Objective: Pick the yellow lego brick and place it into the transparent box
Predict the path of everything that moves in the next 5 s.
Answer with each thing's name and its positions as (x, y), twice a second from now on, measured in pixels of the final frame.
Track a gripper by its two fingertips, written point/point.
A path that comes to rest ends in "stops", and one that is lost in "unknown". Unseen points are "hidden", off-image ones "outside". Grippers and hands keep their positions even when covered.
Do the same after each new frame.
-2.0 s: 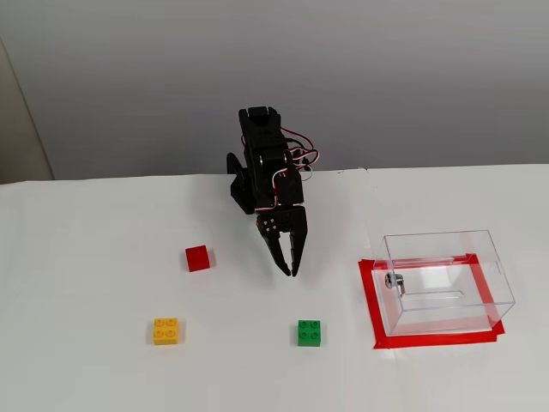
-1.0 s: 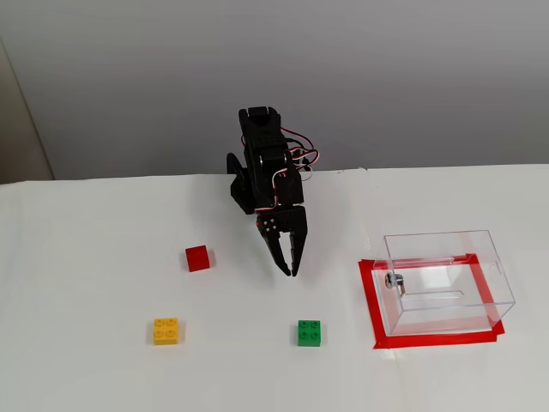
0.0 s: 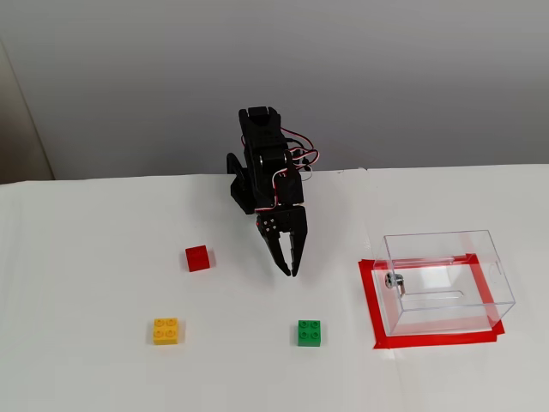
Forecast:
black robot gripper: (289, 275)/(294, 276) (289, 275)/(294, 276) (289, 275)/(294, 276) (291, 265)/(297, 266) (276, 263)/(283, 266) (220, 263)/(238, 274) (163, 262)/(193, 282) (128, 273)/(167, 294) (126, 301)/(171, 311) (122, 309)/(171, 316) (152, 287)/(170, 316)

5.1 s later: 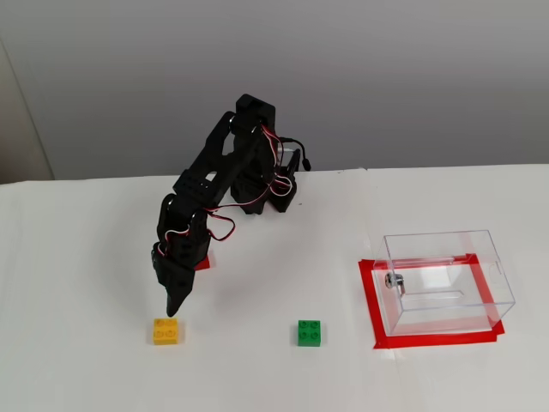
yellow lego brick: (166, 331) (166, 331) (166, 331) (166, 331) (166, 331) (166, 333) (166, 336) (214, 324) (291, 295) (368, 267) (429, 247)
black robot gripper: (160, 282)/(170, 316) (168, 290)/(158, 324) (167, 304)/(147, 335) (171, 317)/(152, 348) (174, 321)/(157, 351) (172, 324)/(157, 351) (167, 330)/(156, 349) (211, 316)/(214, 337) (285, 296)/(295, 302) (360, 275)/(377, 267) (419, 260)/(442, 239)

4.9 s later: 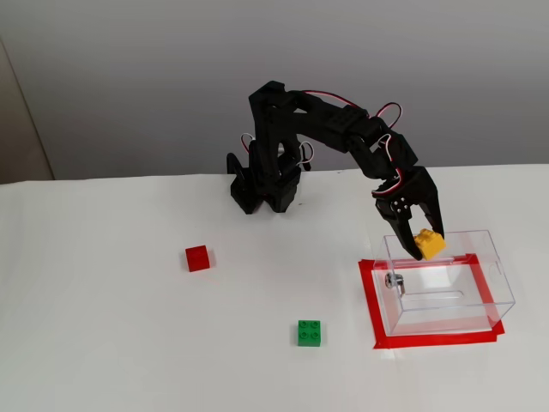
yellow lego brick: (430, 244) (428, 259) (426, 274) (425, 288) stops
black robot gripper: (419, 259)/(442, 239) (419, 265)/(445, 243) (419, 271)/(447, 247) (419, 276)/(450, 251) (401, 269)/(419, 256) (383, 262)/(388, 261) (343, 267)/(348, 267) (303, 272)/(308, 273) (299, 276)/(304, 277) stops

